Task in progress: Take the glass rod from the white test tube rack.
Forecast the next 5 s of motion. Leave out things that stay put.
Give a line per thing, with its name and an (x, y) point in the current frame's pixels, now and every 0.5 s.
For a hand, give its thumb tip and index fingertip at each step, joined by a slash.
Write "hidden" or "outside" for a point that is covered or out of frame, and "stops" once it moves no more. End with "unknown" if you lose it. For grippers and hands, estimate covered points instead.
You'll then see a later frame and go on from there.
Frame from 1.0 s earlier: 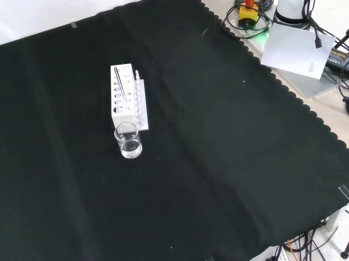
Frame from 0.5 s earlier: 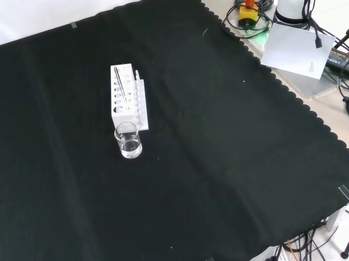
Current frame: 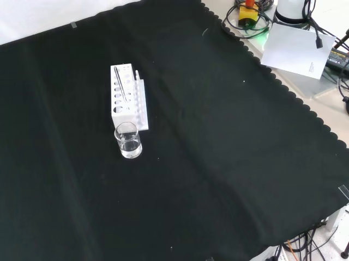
white robot hand: outside outside outside outside (160, 18)/(110, 7) (147, 33)/(100, 22) (141, 47)/(97, 41) (135, 65)/(93, 63) (130, 71)/(89, 69) (129, 71)/(91, 70) (130, 72)/(98, 74)

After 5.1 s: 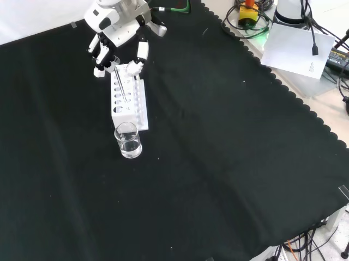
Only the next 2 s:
glass rod: (123, 92) (123, 92) (123, 92) (123, 90) (121, 81)
white robot hand: (130, 73)/(100, 75) (129, 77)/(106, 80) (126, 78)/(112, 81) (123, 78)/(116, 80) (121, 68)/(114, 71)

